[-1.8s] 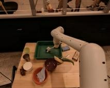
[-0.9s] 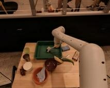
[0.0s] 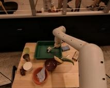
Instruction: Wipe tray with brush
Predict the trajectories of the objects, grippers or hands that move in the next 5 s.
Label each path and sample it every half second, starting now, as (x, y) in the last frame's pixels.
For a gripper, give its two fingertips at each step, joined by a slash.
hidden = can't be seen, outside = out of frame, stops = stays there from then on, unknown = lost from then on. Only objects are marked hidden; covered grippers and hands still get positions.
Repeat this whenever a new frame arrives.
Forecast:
white dish brush with black bristles: (53, 48) (51, 49) (52, 48) (54, 48) (53, 47) (49, 50) (53, 50) (53, 49) (50, 49) (50, 51) (53, 49)
robot's right gripper: (57, 48)/(56, 47) (55, 48)/(54, 47) (55, 51)/(55, 50) (59, 50)/(59, 49) (58, 47)/(57, 46) (53, 49)/(53, 48) (57, 50)/(57, 49) (59, 48)/(58, 47) (53, 49)/(52, 48) (53, 50)/(53, 49) (57, 48)/(57, 47)

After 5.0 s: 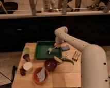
white dish brush with black bristles: (53, 49) (50, 48) (51, 49) (53, 49) (51, 48) (48, 50) (52, 50) (52, 49) (49, 49) (50, 50) (52, 50)
robot's right gripper: (57, 48)/(57, 47) (54, 48)/(53, 47) (53, 49)/(53, 49) (57, 48)/(57, 48) (55, 47)/(55, 46) (52, 49)/(51, 48) (56, 50)/(55, 49) (57, 48)/(57, 47) (53, 48)/(52, 47) (53, 49)/(52, 49) (58, 49)/(58, 48)

